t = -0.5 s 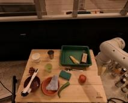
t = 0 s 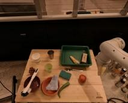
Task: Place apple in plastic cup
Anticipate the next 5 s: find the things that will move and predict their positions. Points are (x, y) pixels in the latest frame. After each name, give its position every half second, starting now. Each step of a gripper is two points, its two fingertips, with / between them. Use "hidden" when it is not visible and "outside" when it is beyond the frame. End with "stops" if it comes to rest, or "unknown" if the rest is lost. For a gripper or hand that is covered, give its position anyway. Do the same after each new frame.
robot's right gripper: (100, 74)/(96, 60) (100, 74)/(96, 60) (100, 74)/(96, 60) (99, 79)/(93, 64) (99, 82)/(92, 66) (99, 84)/(91, 69) (98, 86)/(89, 71) (97, 87)/(87, 73) (96, 87)/(86, 74) (95, 88)/(84, 76) (95, 88)/(83, 76)

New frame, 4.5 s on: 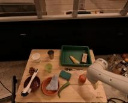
red apple: (82, 79) (83, 79) (83, 79) (84, 79) (84, 80) (85, 80) (85, 80) (85, 80) (86, 80) stops
robot's right gripper: (95, 88)/(84, 76) (95, 88)/(83, 76) (95, 88)/(82, 77) (94, 88)/(81, 77) (94, 87)/(81, 78) (94, 86)/(81, 78) (94, 86)/(80, 78) (94, 86)/(80, 78) (94, 85)/(81, 78) (95, 85)/(82, 78) (96, 85)/(83, 79)

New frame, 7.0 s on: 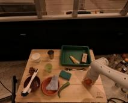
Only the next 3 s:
red apple: (88, 82) (88, 81) (89, 81) (88, 79) (87, 78) (87, 76) (86, 74)
robot's right gripper: (93, 84)/(84, 81) (89, 83)/(88, 82) (89, 82)/(88, 82) (89, 81)/(88, 81) (89, 79)/(88, 79) (88, 77)/(87, 77) (86, 74)/(85, 74)

